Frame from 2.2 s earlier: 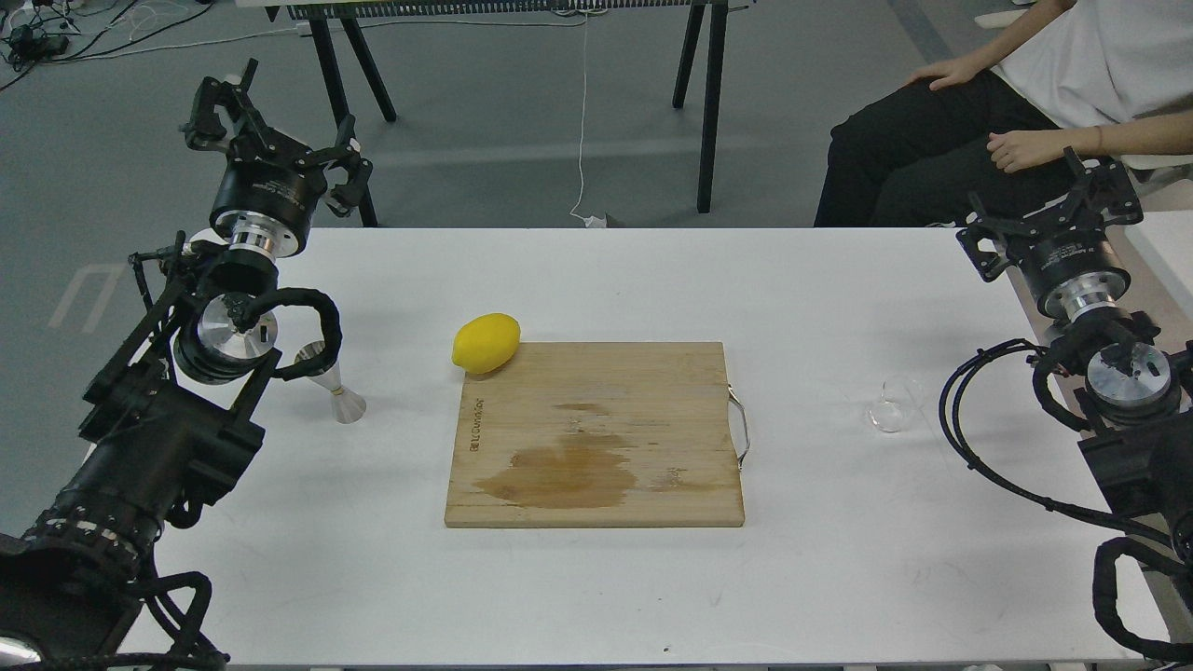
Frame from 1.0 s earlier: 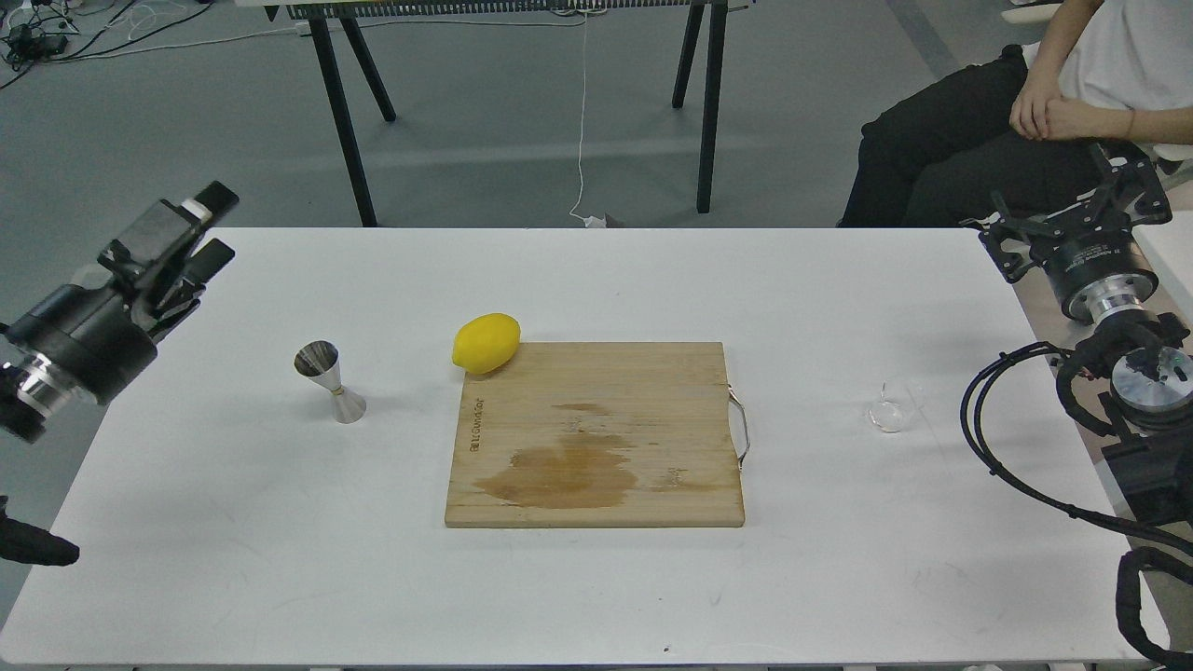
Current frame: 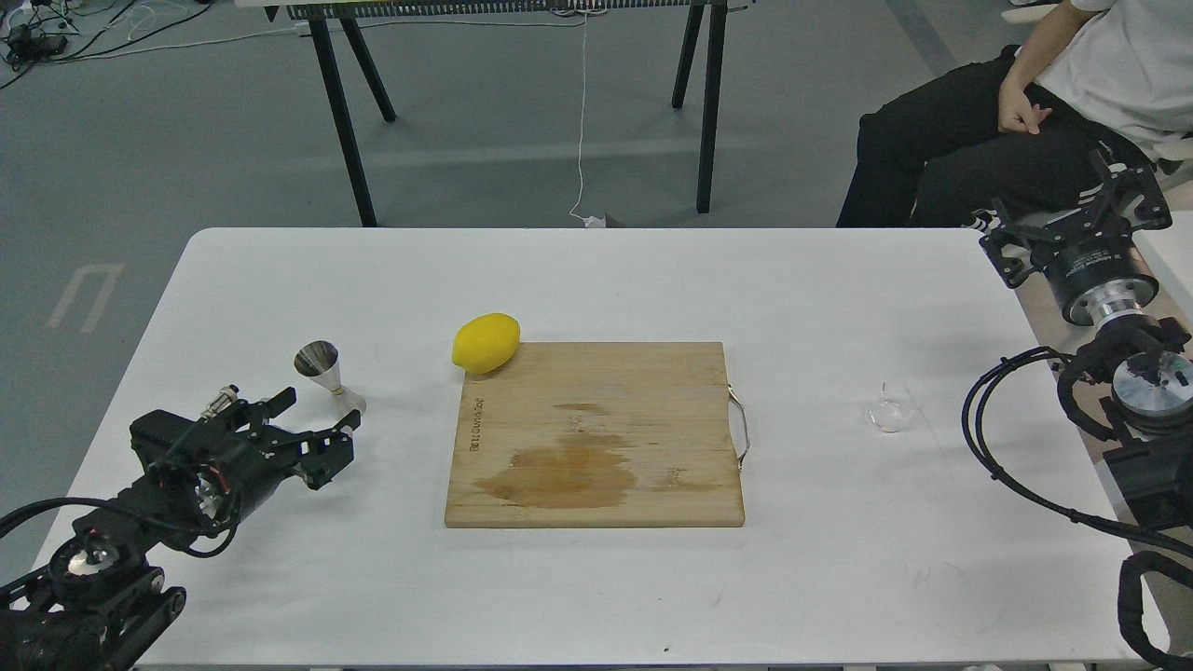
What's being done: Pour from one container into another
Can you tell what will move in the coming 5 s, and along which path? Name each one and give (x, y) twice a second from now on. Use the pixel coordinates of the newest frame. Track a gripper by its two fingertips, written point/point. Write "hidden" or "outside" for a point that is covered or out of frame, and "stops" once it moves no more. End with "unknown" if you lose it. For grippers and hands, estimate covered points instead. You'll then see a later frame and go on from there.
steel jigger: (330, 382) (330, 382) (330, 371) (404, 252) (593, 306) (619, 366) (626, 386) (626, 390) stops
robot's left gripper: (347, 413)/(288, 392) (355, 378)/(324, 368) (333, 371)/(329, 370) (400, 252)/(397, 251) (603, 316)/(601, 314) (609, 372)/(604, 367) (626, 396)/(613, 381) (634, 398)/(606, 366) (619, 401)/(578, 353) (525, 380)/(480, 330) (372, 129)/(364, 177)
robot's right gripper: (1087, 161)/(996, 202) (1090, 160)/(1000, 200) (1096, 159)/(1005, 199) (1111, 154)/(1018, 195) (1150, 150)/(1053, 193) (1148, 154)/(1051, 197) (1146, 156)/(1050, 199) (1144, 157)/(1048, 200) (1145, 156)/(1049, 199) outside/(1096, 189) (1158, 211)/(1059, 247)

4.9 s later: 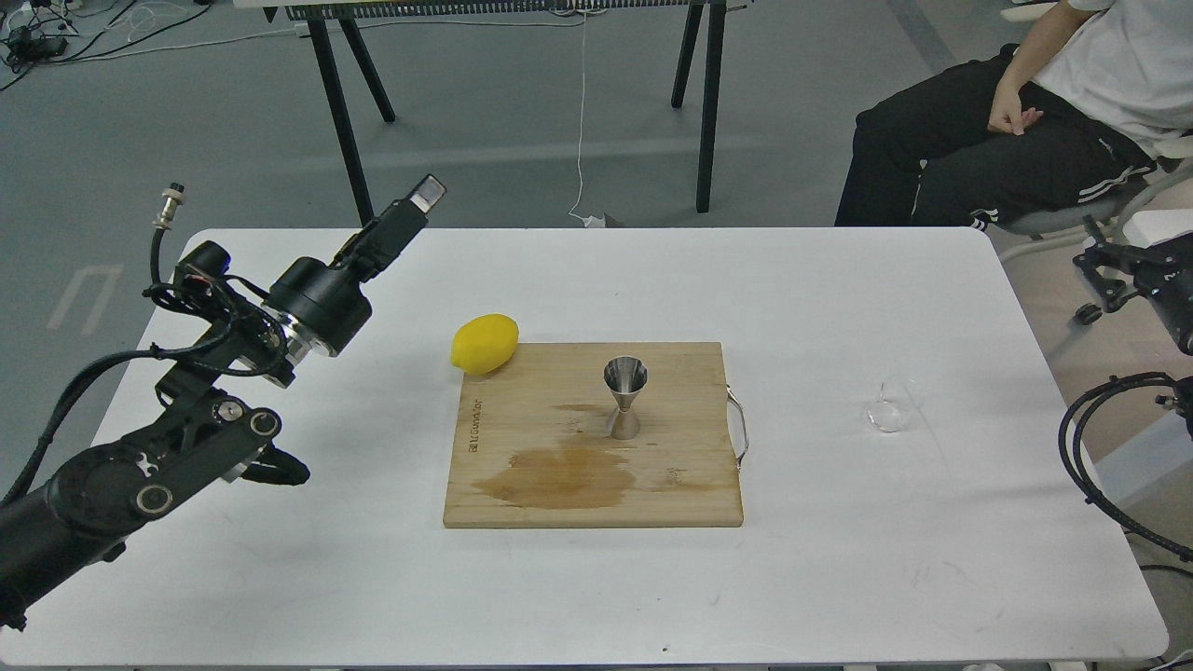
small clear glass cup: (893, 406) (893, 406) (893, 406) (895, 405) (898, 399) (895, 394) (839, 363) (746, 311) (693, 313) (654, 328) (625, 337)
robot's left gripper: (409, 168)/(383, 200) (184, 104)/(260, 165) (155, 116)/(241, 171) (152, 115)/(238, 171) (150, 114)/(236, 170) (139, 111)/(226, 168) (123, 109)/(212, 166) (112, 108)/(201, 165) stops
robot's right gripper: (1182, 192)/(1080, 227) (1069, 336)/(982, 359) (1003, 416)/(928, 429) (945, 406)/(881, 418) (920, 391)/(879, 397) (898, 393)/(874, 398) (861, 333)/(837, 345) (733, 288)/(717, 313) (680, 290)/(675, 318) (648, 299)/(646, 326) (615, 311)/(620, 336)

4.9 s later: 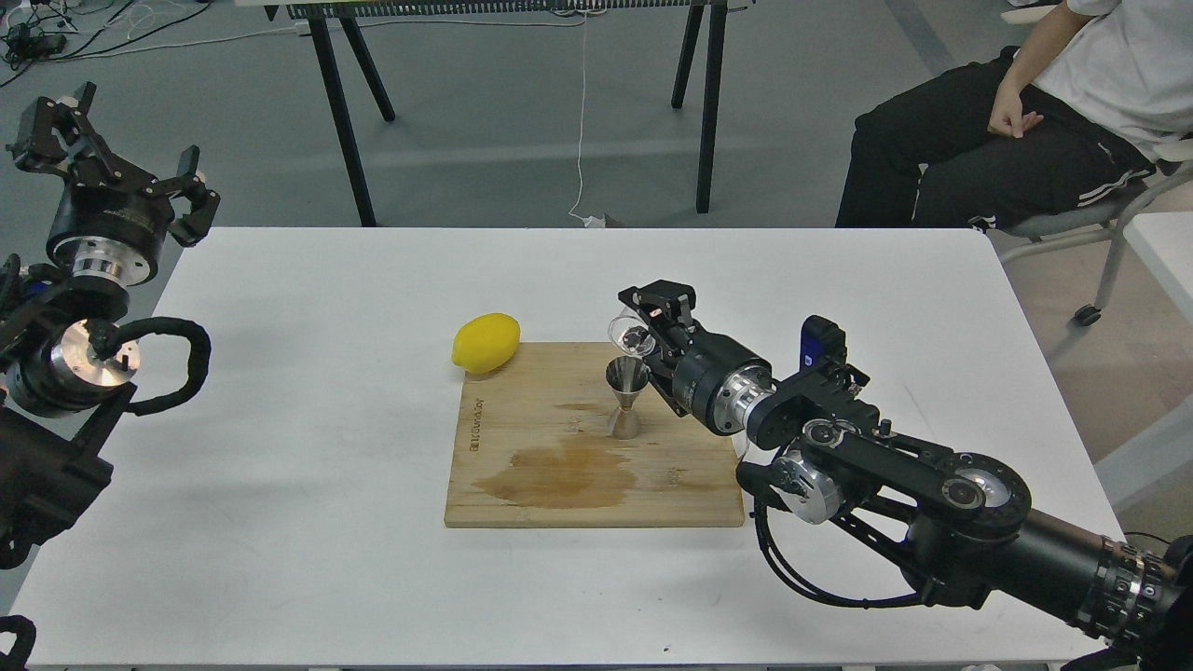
small clear glass cup: (634, 335) (621, 331) (622, 323) (625, 314) (623, 314) (683, 296) (795, 284) (876, 342) (890, 376) (886, 391) (889, 394)
robot's right gripper: (624, 306)/(628, 331) (608, 321)/(617, 342) (607, 319)/(619, 337) (610, 307)/(624, 323) (602, 311)/(618, 322) (655, 254)/(665, 272) (796, 254)/(783, 281) (901, 337)/(877, 349) (888, 364)/(857, 375) (888, 381)/(856, 389) (898, 382)/(850, 395)

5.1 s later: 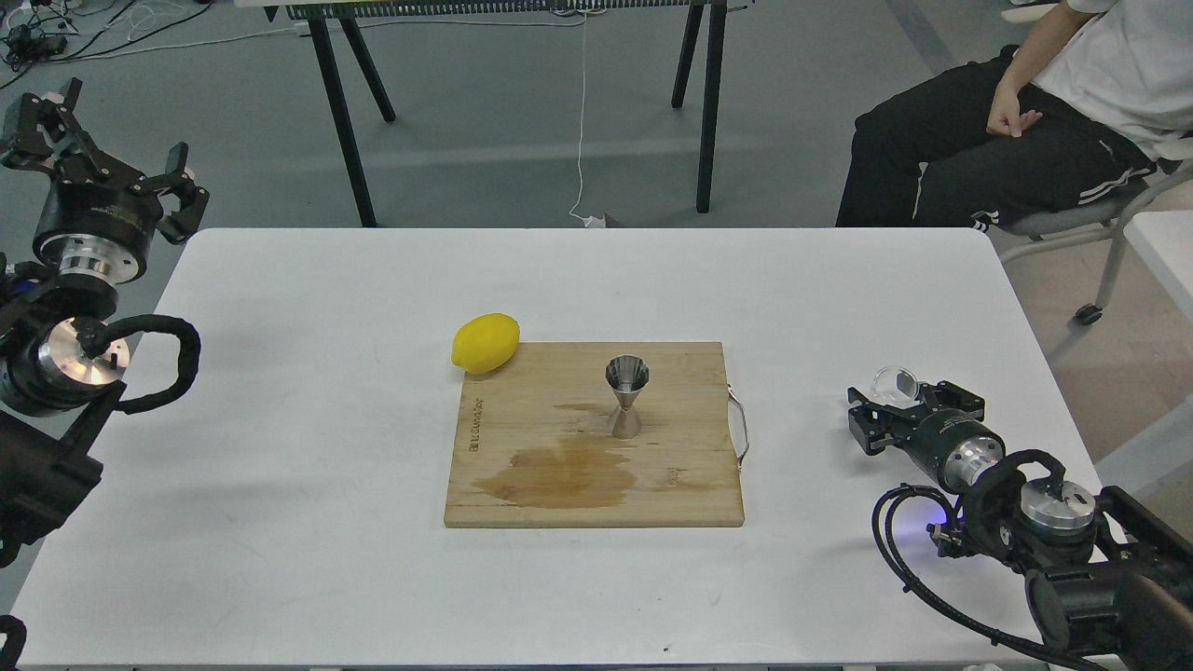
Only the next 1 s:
robot's right gripper: (897, 381)/(852, 394) (915, 371)/(850, 389) (938, 223)/(865, 262)

